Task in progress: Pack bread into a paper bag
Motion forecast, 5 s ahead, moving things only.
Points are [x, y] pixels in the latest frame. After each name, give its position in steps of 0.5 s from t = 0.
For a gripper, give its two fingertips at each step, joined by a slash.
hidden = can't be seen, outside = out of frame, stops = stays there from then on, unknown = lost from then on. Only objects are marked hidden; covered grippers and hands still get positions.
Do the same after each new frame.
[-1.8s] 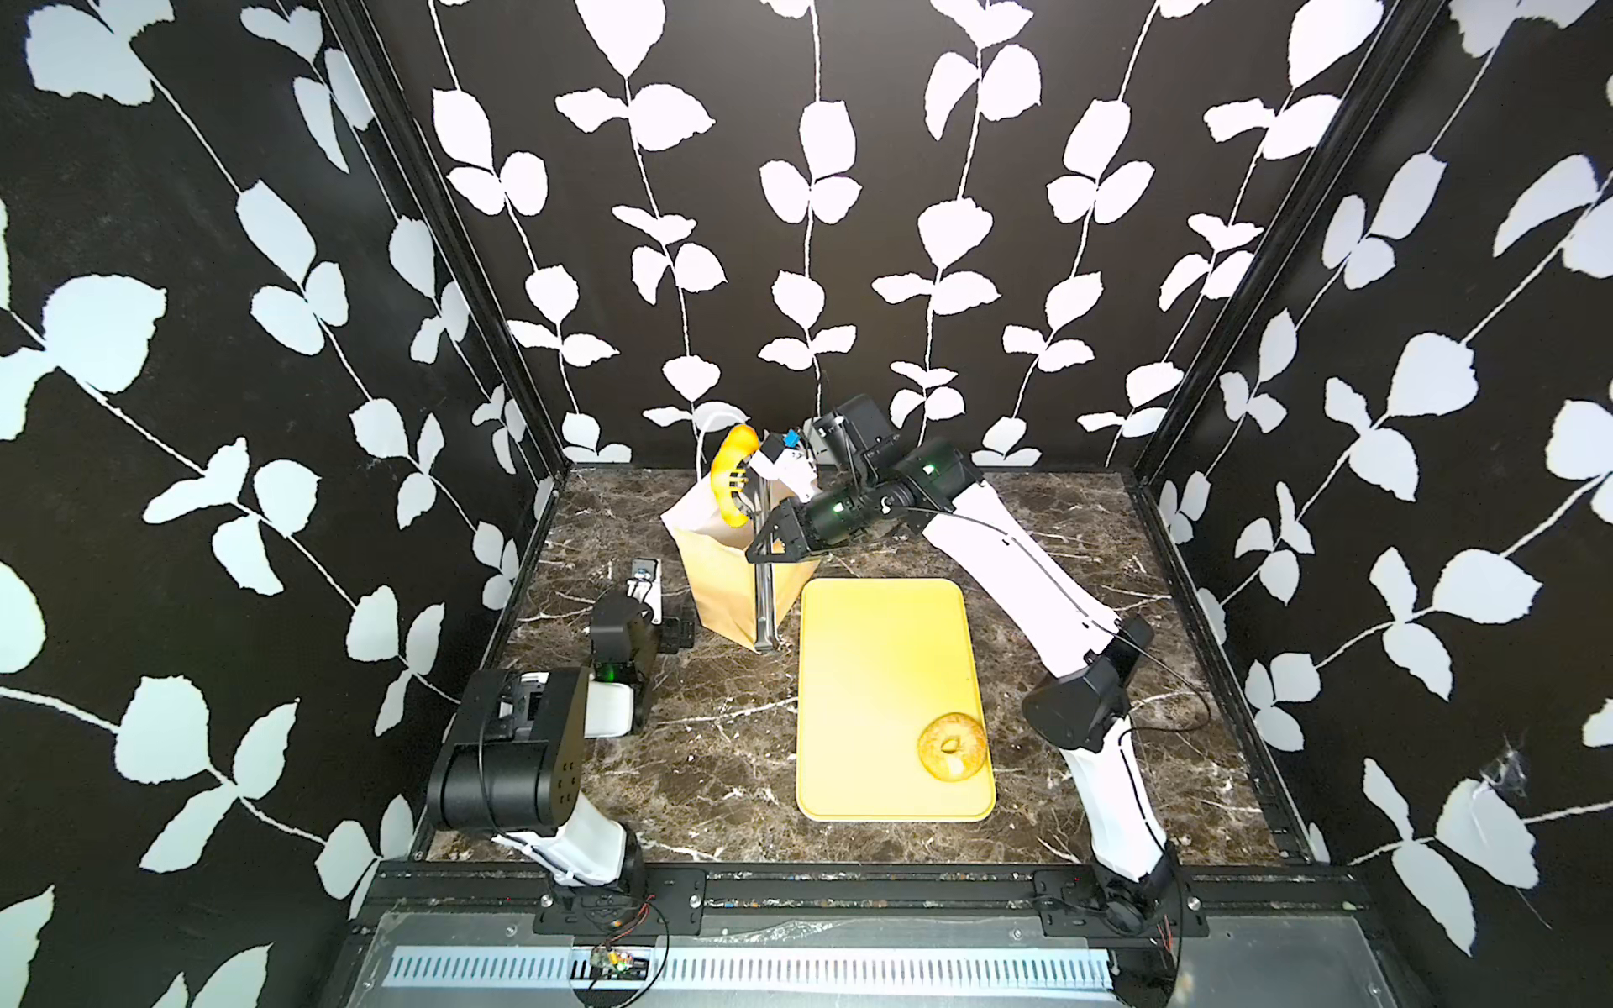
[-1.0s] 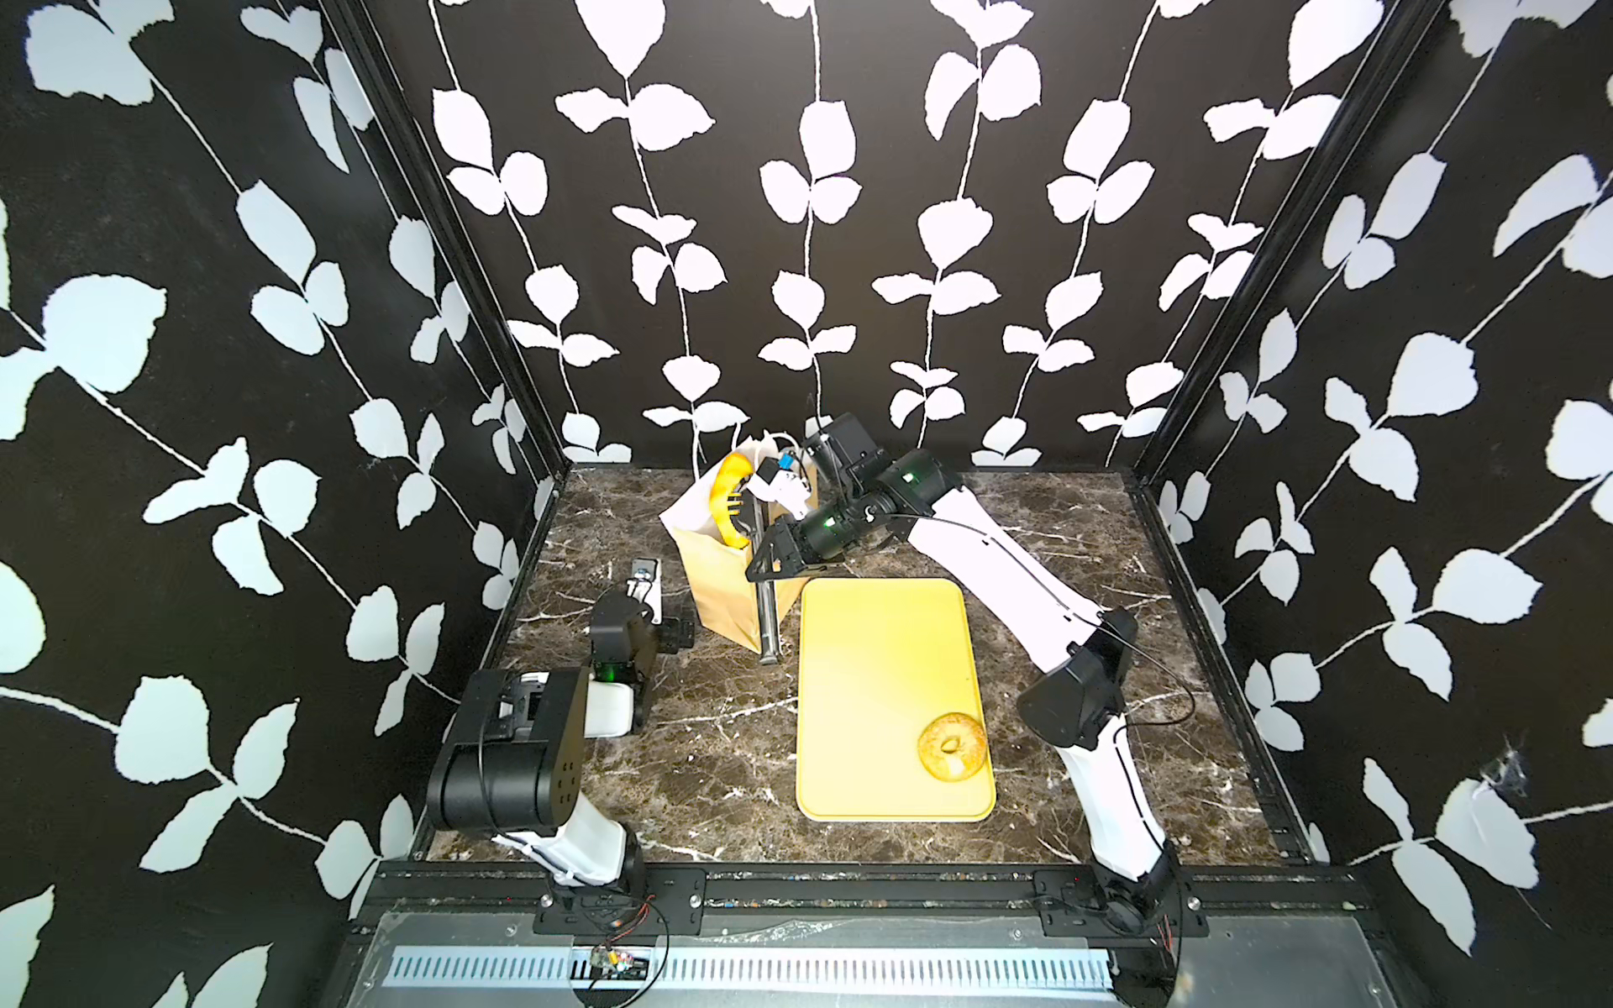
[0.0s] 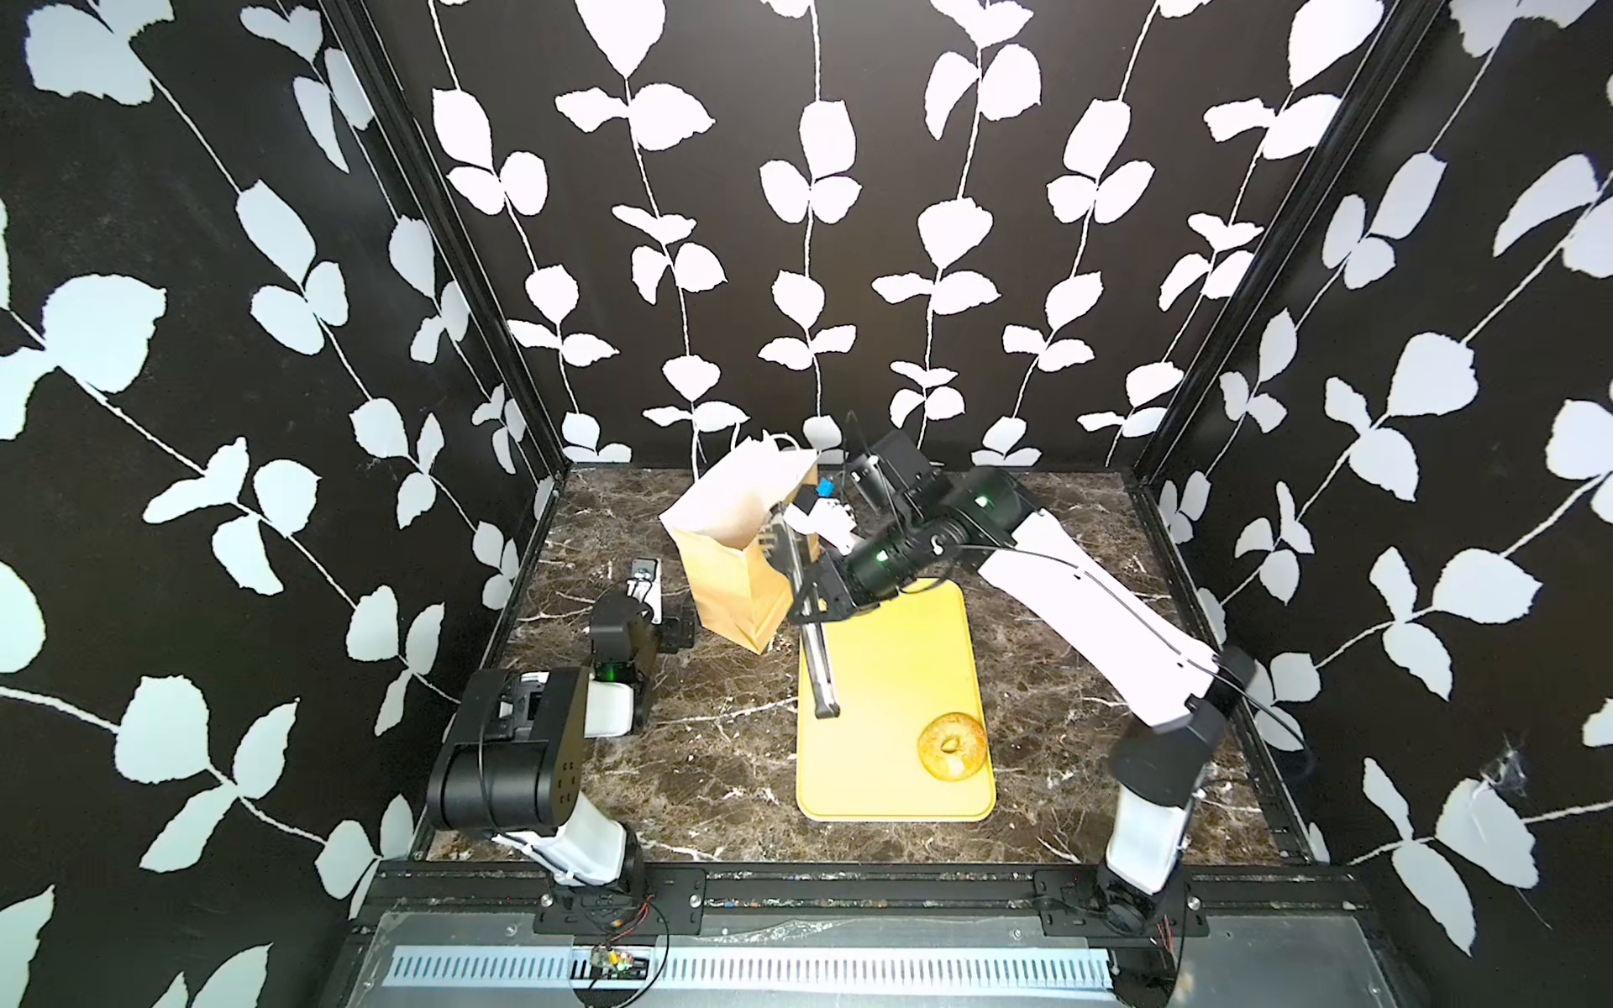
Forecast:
metal tongs: [806, 617] [891, 698] [943, 766] [960, 792] [967, 798] [975, 804] [977, 801] [976, 792] [978, 796] [980, 791] [965, 774]
robot's right gripper: [791, 619]/[803, 616] [877, 681]/[890, 679] [941, 778]/[956, 780] [936, 809]/[955, 812] [962, 809]/[982, 810] [969, 818]/[990, 817] [967, 802]/[988, 799] [965, 803]/[987, 799] [969, 810]/[991, 806] [975, 809]/[992, 805] [961, 787]/[978, 782]

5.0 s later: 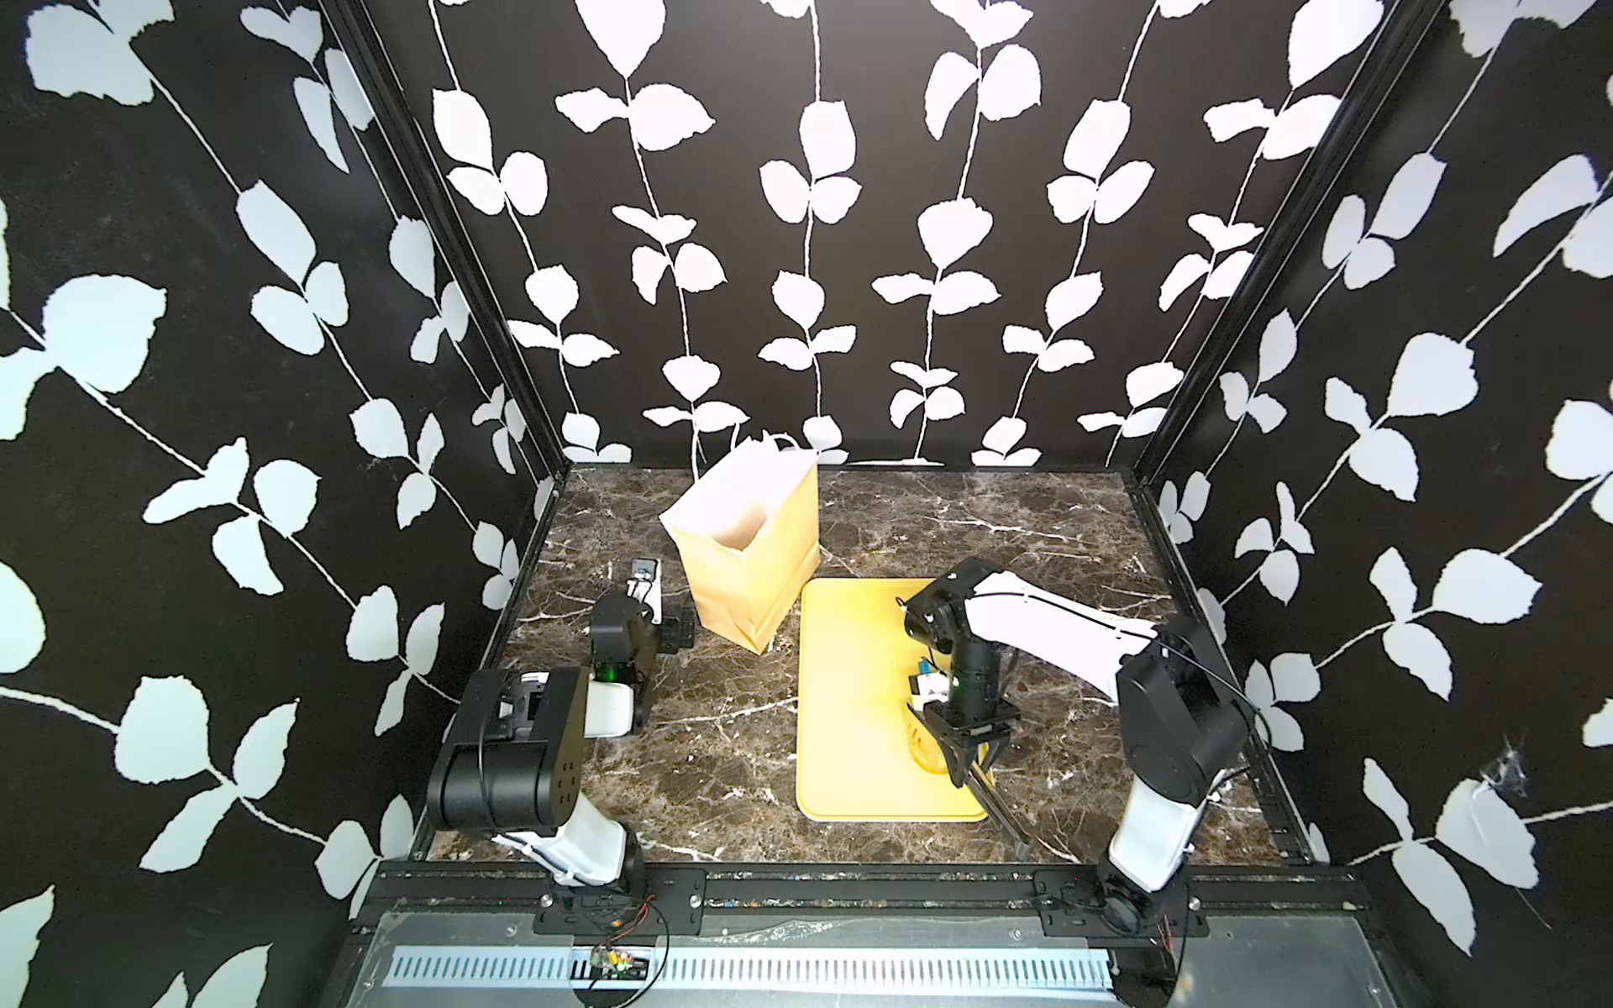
metal tongs: [965, 774] [963, 769] [945, 736] [915, 668] [887, 612] [880, 592] [892, 612] [896, 610] [901, 602] [914, 594] [922, 594]
robot's left gripper: [628, 594]/[688, 600] [628, 594]/[688, 600] [621, 581]/[682, 586] [659, 576]/[728, 597] [775, 646]/[828, 683] [829, 635]/[880, 677] [845, 640]/[894, 687] [846, 638]/[896, 687] [852, 633]/[903, 681] [864, 628]/[918, 674] [879, 625]/[933, 672]
robot's right gripper: [961, 787]/[978, 782] [959, 779]/[975, 774] [936, 751]/[953, 748] [908, 675]/[924, 673] [872, 616]/[886, 616] [864, 598]/[878, 599] [877, 619]/[894, 620] [876, 617]/[894, 619] [877, 608]/[896, 611] [888, 601]/[909, 604] [896, 601]/[918, 605]

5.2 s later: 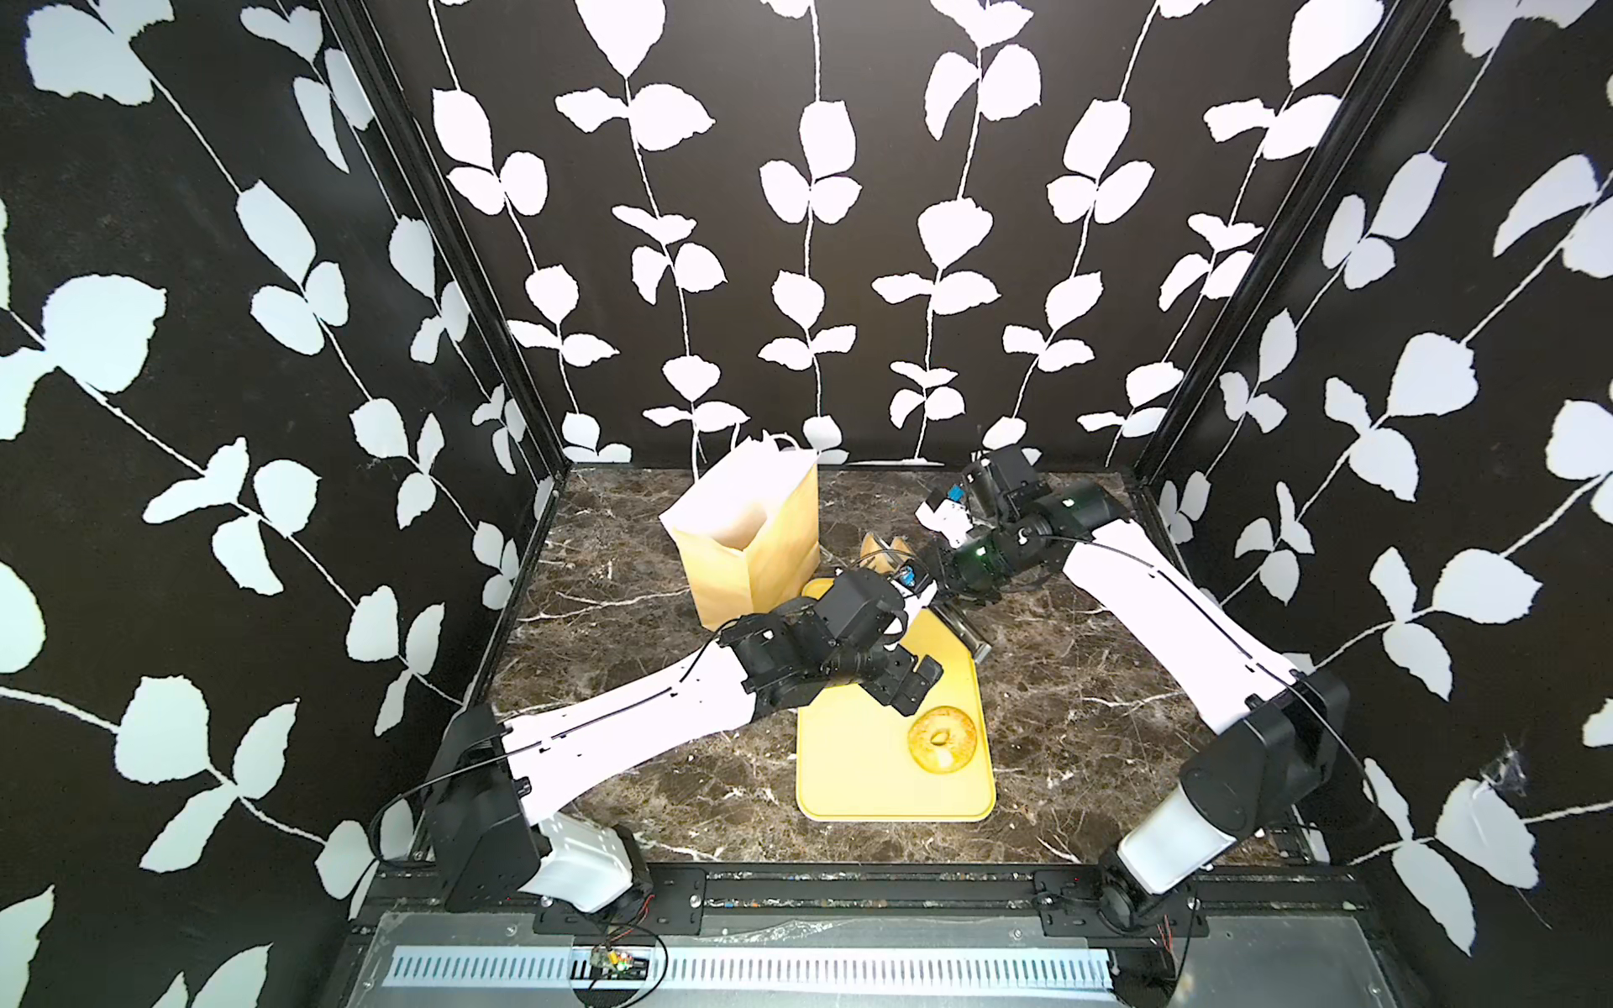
golden ring-shaped bread: [943, 738] [943, 738] [943, 738] [943, 738] [943, 738] [943, 738] [940, 734] [937, 731] [934, 710] [948, 675] [947, 675]
metal tongs: [925, 595] [931, 616] [976, 703] [1023, 786] [1013, 771] [1013, 764] [1004, 767] [996, 771] [983, 756] [976, 728] [991, 736]
robot's left gripper: [887, 630]/[943, 676] [886, 631]/[940, 681] [822, 577]/[883, 628] [793, 608]/[853, 654] [803, 629]/[860, 676] [813, 638]/[868, 685] [815, 640]/[869, 687] [816, 640]/[870, 687] [800, 630]/[857, 677] [785, 634]/[845, 677] [799, 647]/[856, 691]
robot's right gripper: [893, 601]/[915, 605] [901, 609]/[916, 612] [980, 741]/[996, 742] [995, 790]/[1019, 791] [992, 779]/[1017, 779] [990, 767]/[1014, 767] [991, 781]/[1016, 781] [982, 795]/[995, 796] [963, 752]/[973, 753] [962, 726]/[969, 727] [972, 741]/[994, 742]

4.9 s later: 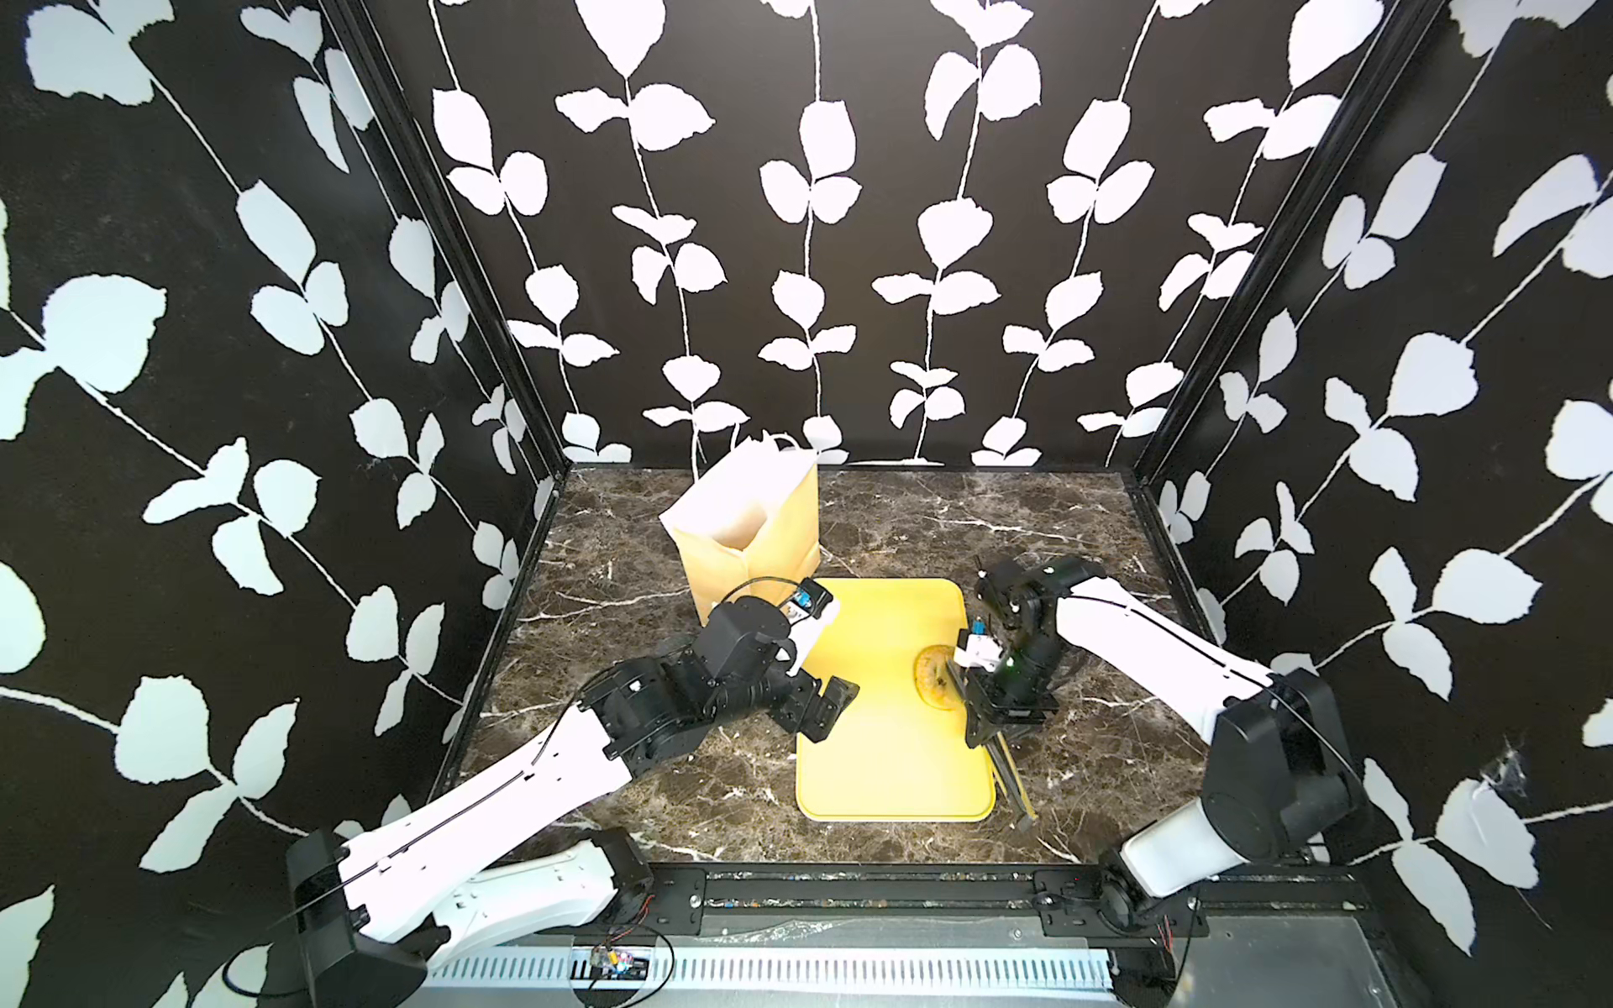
golden ring-shaped bread: [948, 675] [945, 675] [943, 673] [938, 649] [932, 622] hidden hidden hidden hidden hidden hidden
metal tongs: [991, 736] [991, 736] [984, 712] [969, 674] [955, 640] [965, 635] [978, 643] [993, 659] [1007, 676] [1012, 687] [1002, 697]
robot's left gripper: [798, 646]/[854, 689] [802, 650]/[858, 693] [812, 654]/[867, 699] [881, 691]/[925, 746] [941, 683]/[981, 744] [979, 681]/[1016, 743] [996, 677]/[1034, 739] [1023, 714]/[1058, 770] [1040, 728]/[1077, 777] [1045, 739]/[1082, 784] [1036, 752]/[1075, 795]
robot's right gripper: [971, 745]/[992, 745] [975, 739]/[998, 740] [969, 720]/[993, 721] [947, 671]/[970, 676] [929, 644]/[951, 651] [923, 631]/[941, 639] [937, 637]/[954, 643] [966, 675]/[984, 680] [985, 687]/[1005, 691] [981, 701]/[1002, 703] [978, 717]/[991, 717]

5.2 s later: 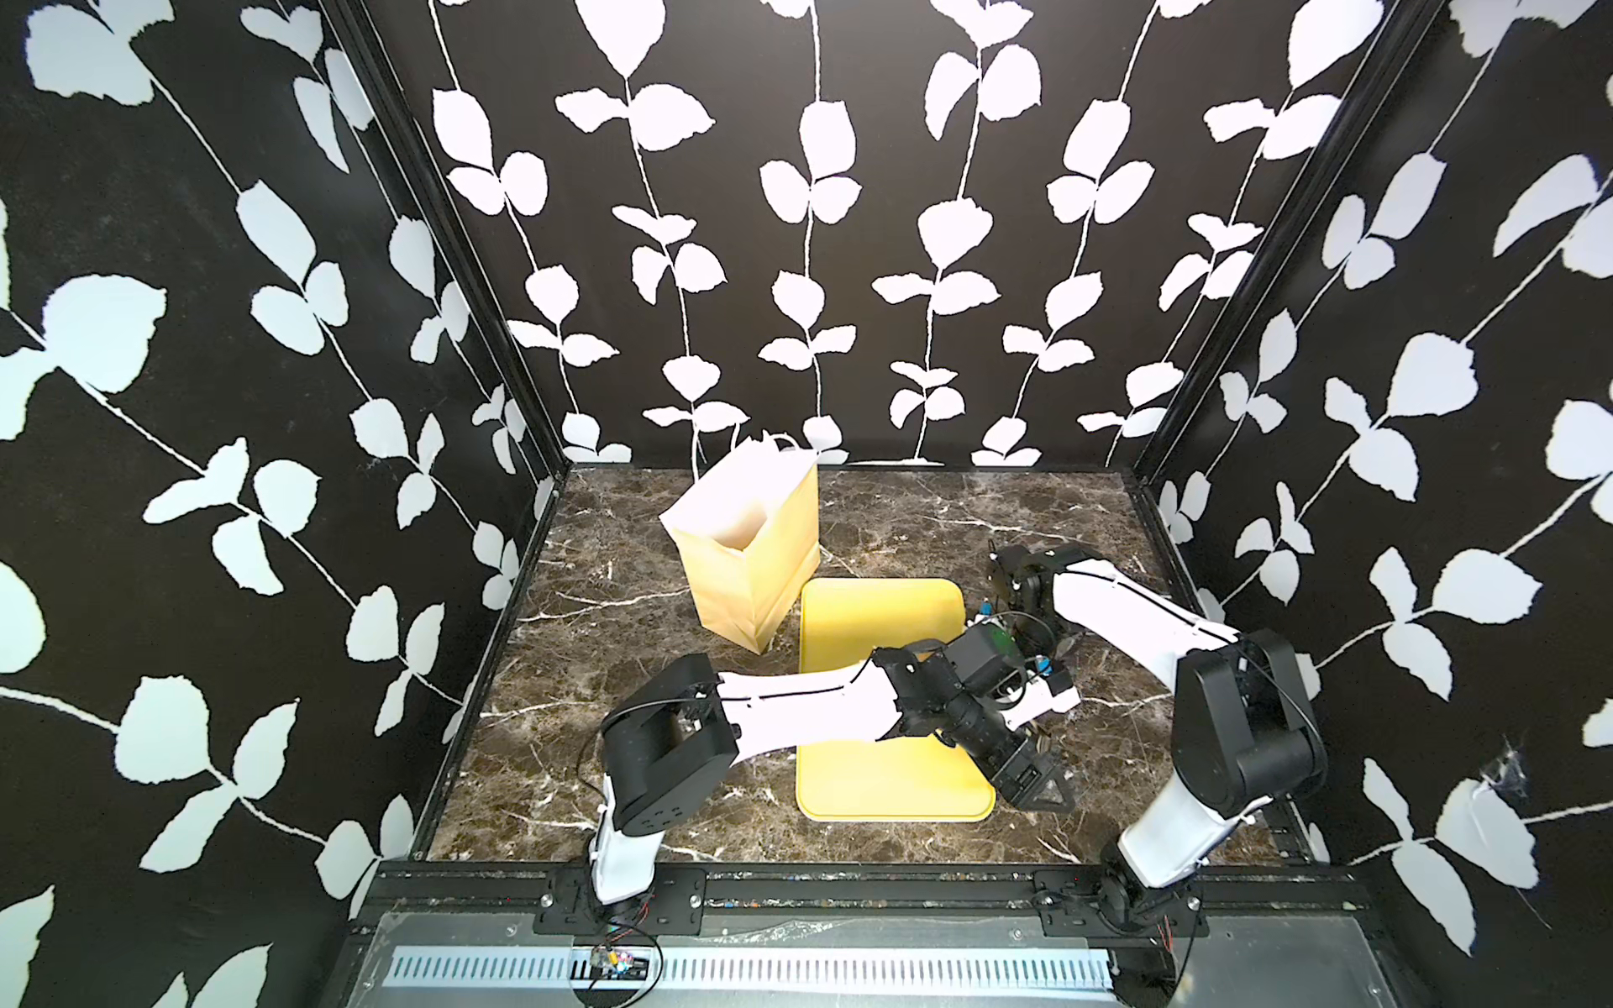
golden ring-shaped bread: hidden hidden [901, 611] [868, 563] [867, 593] [852, 612] [852, 612] [852, 612] [854, 612] [847, 590] [799, 474]
metal tongs: [996, 701] [980, 677] [964, 642] [933, 586] [916, 585] [935, 648] [924, 638] [913, 631] [906, 634] [902, 612] [867, 517]
robot's left gripper: [1028, 754]/[1067, 799] [969, 718]/[1013, 769] [858, 671]/[913, 727] [736, 659]/[802, 703] [724, 672]/[790, 714] [736, 682]/[800, 725] [734, 683]/[799, 724] [741, 687]/[805, 729] [740, 686]/[804, 728] [717, 686]/[785, 720] [697, 728]/[765, 753]
robot's right gripper: [976, 720]/[988, 720] [966, 713]/[975, 714] [945, 664]/[952, 665] [902, 609]/[907, 610] [886, 598]/[890, 599] [909, 669]/[913, 669] [903, 657]/[916, 660] [892, 636]/[906, 642] [887, 646]/[893, 649] [880, 623]/[883, 625] [845, 535]/[847, 535]

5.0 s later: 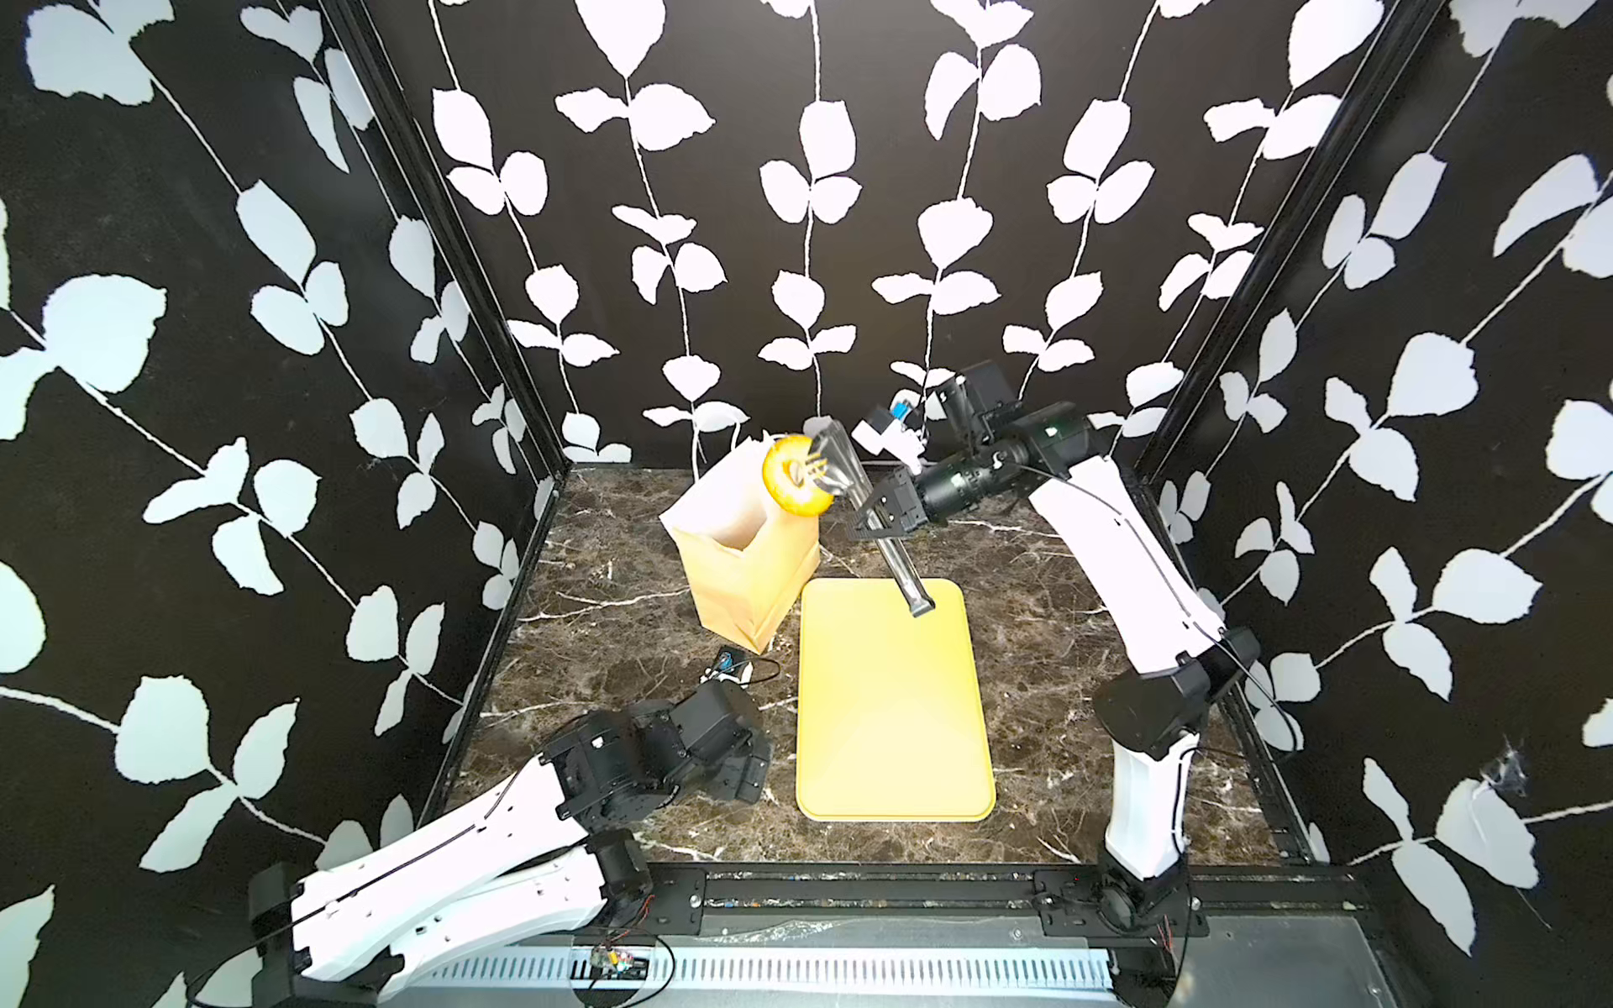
golden ring-shaped bread: [799, 474] [733, 481] [712, 499] hidden hidden hidden hidden hidden hidden hidden hidden
metal tongs: [867, 517] [801, 522] [790, 517] [787, 512] [909, 530] [954, 622] [940, 666] [927, 672] stops
robot's left gripper: [697, 728]/[765, 753] [715, 738]/[781, 764] [717, 741]/[782, 766] [719, 738]/[784, 764] [675, 668]/[749, 690] [610, 636]/[690, 640] [582, 607]/[652, 596] [586, 615]/[650, 612] [597, 603]/[658, 602] [638, 585]/[694, 591] [634, 595]/[692, 602]
robot's right gripper: [845, 535]/[847, 535] [779, 535]/[781, 535] [762, 529]/[769, 532] [759, 524]/[767, 528] [865, 524]/[875, 524] [928, 660]/[941, 660] [916, 674]/[929, 673] [880, 683]/[926, 666] [963, 592]/[1022, 574] [1025, 621]/[1084, 618] [1029, 607]/[1088, 604]

